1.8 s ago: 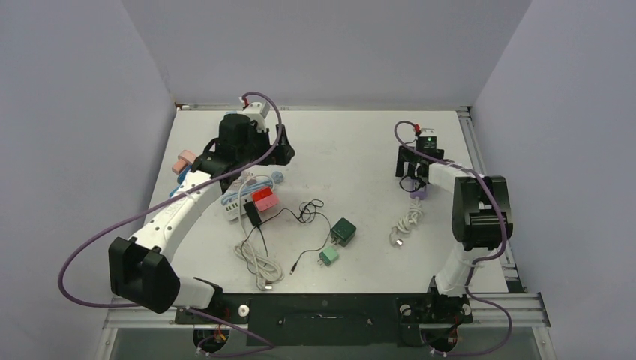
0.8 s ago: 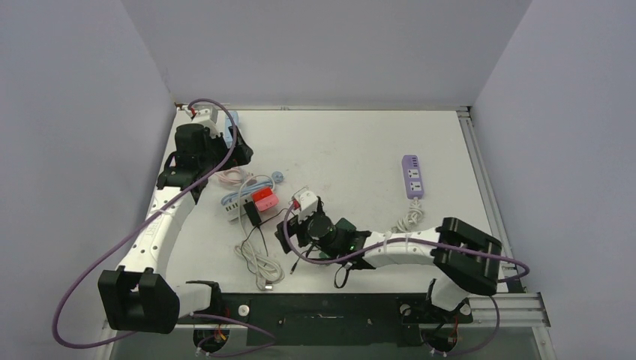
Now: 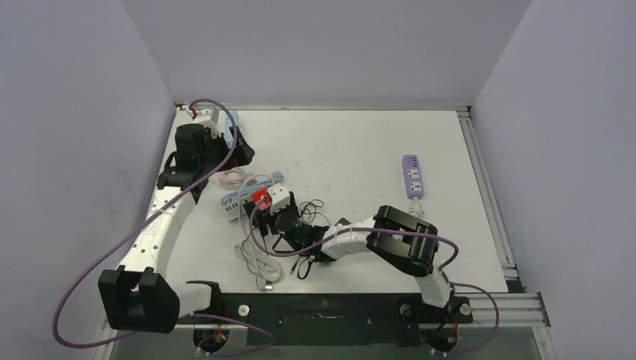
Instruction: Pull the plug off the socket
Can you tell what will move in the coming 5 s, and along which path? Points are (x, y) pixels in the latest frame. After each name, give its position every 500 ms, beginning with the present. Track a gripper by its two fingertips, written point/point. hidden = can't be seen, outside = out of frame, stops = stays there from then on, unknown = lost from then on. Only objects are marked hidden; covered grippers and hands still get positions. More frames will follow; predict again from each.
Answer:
white power strip: (246, 205) (245, 203) (245, 203) (255, 205) (277, 207) (293, 206) (295, 206) (295, 207) (296, 206) stops
red cube adapter: (262, 196) (260, 193) (259, 193) (269, 196) (291, 197) (306, 195) (310, 197) (311, 200) (312, 199) (312, 199) (311, 191)
pink plug: (266, 203) hidden hidden hidden hidden (313, 200) (313, 205) (314, 209) (315, 209) (315, 209) (317, 199)
black power adapter: (252, 214) (251, 212) (251, 212) (261, 212) (283, 215) (298, 214) (300, 213) (299, 215) (299, 215) (299, 215) (302, 208)
coiled white cord: (259, 263) (259, 260) (259, 260) (261, 261) (274, 264) (287, 265) (289, 263) (288, 263) (288, 263) (288, 263) (295, 257)
robot's left gripper: (226, 157)/(253, 151) (227, 157)/(254, 152) (228, 159)/(255, 153) (229, 159)/(255, 153) (236, 161)/(262, 156) (266, 175)/(290, 173) (271, 186)/(294, 183) stops
robot's right gripper: (258, 215)/(277, 204) (260, 207)/(279, 197) (258, 206)/(277, 193) (263, 205)/(278, 195) (291, 210)/(307, 201) (305, 208)/(328, 194) (311, 201)/(338, 190) (307, 204)/(328, 208) (315, 208)/(331, 216) (311, 209)/(323, 216) (314, 203)/(320, 207)

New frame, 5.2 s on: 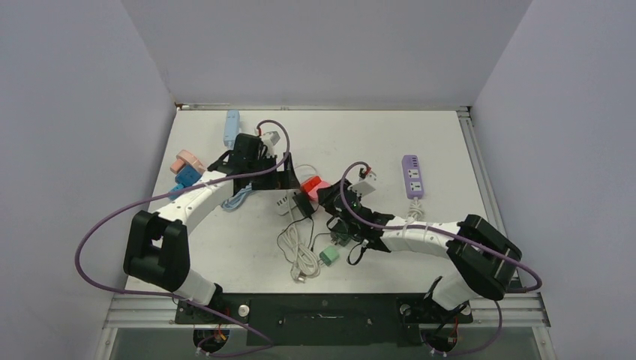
white power strip: (297, 198) (289, 195) (284, 197) (284, 197) (284, 197) stops
red cube adapter: (311, 186) (298, 181) (293, 180) (293, 180) (293, 180) (293, 178) stops
pink plug: (319, 192) (314, 181) (311, 182) (312, 182) (312, 181) (311, 178) (311, 176) stops
black power adapter: (303, 204) (298, 195) (295, 196) (295, 196) (295, 196) (295, 195) stops
coiled white cord: (300, 253) (310, 239) (313, 235) stops
light green plug: (328, 257) (343, 253) stops
robot's left gripper: (276, 186)/(300, 185) (289, 177)/(313, 177) (287, 167)/(306, 168) (285, 173)/(302, 173) (288, 173)/(302, 173) (288, 170)/(300, 171) stops
robot's right gripper: (320, 191)/(326, 194) (318, 175)/(323, 175) (313, 184)/(318, 184) (315, 186)/(319, 185) (315, 185)/(320, 184) (314, 180)/(318, 181) (315, 178)/(320, 179) (313, 175)/(318, 176) (310, 171)/(315, 173) (306, 172)/(314, 175) (304, 174)/(312, 177)

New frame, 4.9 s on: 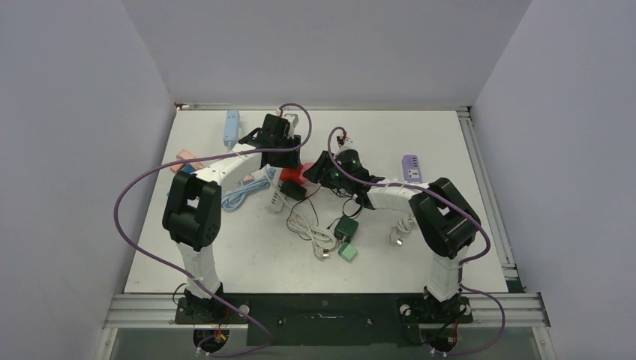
pink plug: (309, 173) (309, 173) (309, 172) (310, 173) (311, 173) (312, 173) (314, 173) (317, 175) (319, 175) (321, 173) (322, 191)
robot's right gripper: (304, 175)/(313, 177) (301, 172)/(308, 175) (303, 170)/(308, 172) (303, 170)/(307, 172) (308, 172)/(312, 175) (308, 171)/(312, 173) (309, 171)/(314, 173) (314, 175)/(318, 177) (314, 173)/(318, 175) (315, 170)/(319, 172) (328, 170)/(332, 172)

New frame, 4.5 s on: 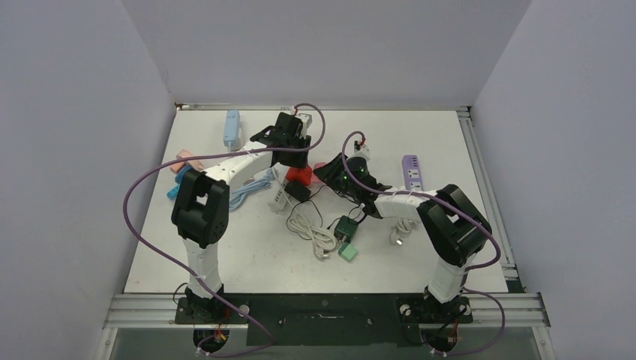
pink plug: (321, 173) (322, 192) (324, 212) (325, 229) (326, 234) stops
dark green cube adapter: (346, 229) hidden hidden hidden hidden (357, 227) stops
robot's left gripper: (297, 164)/(305, 166) (294, 165)/(305, 167) (283, 173)/(308, 179) (271, 161)/(298, 166) (272, 163)/(298, 167) (273, 167)/(298, 170) (260, 184)/(284, 182) (262, 190)/(284, 188) (266, 195)/(283, 194) (278, 194)/(285, 194) (280, 194)/(288, 194)
robot's right gripper: (316, 171)/(319, 174) (329, 169)/(333, 171) (320, 209)/(325, 208) (322, 231)/(327, 229) (324, 230)/(340, 227) (318, 217)/(343, 211) (307, 191)/(330, 187) (298, 179)/(318, 181) (294, 186)/(315, 182) (293, 206)/(311, 194) (305, 205)/(322, 193)

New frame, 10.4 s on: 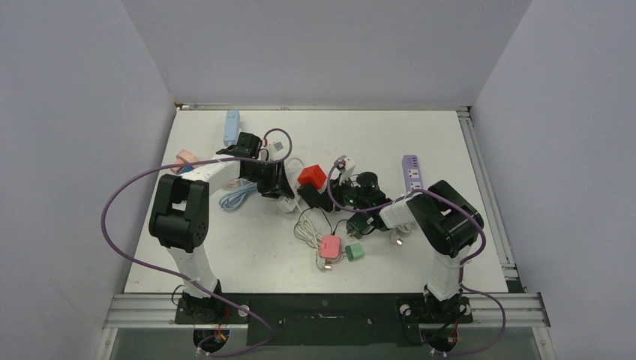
white power strip: (296, 194) (294, 192) (293, 191) (291, 191) (284, 188) (285, 184) (293, 175) (296, 177) (302, 180) (308, 184) (314, 188)
red cube adapter: (312, 177) (310, 175) (308, 174) (306, 175) (298, 170) (298, 170) (309, 168) (314, 170) (320, 173) (326, 178) (332, 184)
pink plug: (330, 247) (328, 246) (327, 244) (326, 243) (320, 238) (319, 237) (322, 239) (323, 239) (324, 242) (327, 247) (330, 252)
black power adapter: (310, 196) (308, 195) (307, 194) (307, 195) (309, 195) (316, 194) (330, 201) (339, 211) (344, 215) (346, 213) (349, 212)
robot's left gripper: (286, 197)/(293, 196) (286, 196)/(292, 193) (283, 195)/(289, 192) (282, 195)/(288, 194) (275, 191)/(281, 188) (273, 188)/(279, 185) (276, 173)/(281, 173) (281, 174)/(286, 174) (287, 177)/(292, 177) (297, 183)/(302, 184) (300, 184)/(305, 185)
robot's right gripper: (313, 200)/(319, 196) (312, 199)/(318, 195) (311, 199)/(317, 195) (311, 199)/(316, 195) (311, 199)/(317, 195) (320, 194)/(327, 190) (333, 212)/(341, 208) (341, 223)/(351, 220) (337, 201)/(362, 194) (331, 188)/(353, 179) (327, 189)/(347, 180)

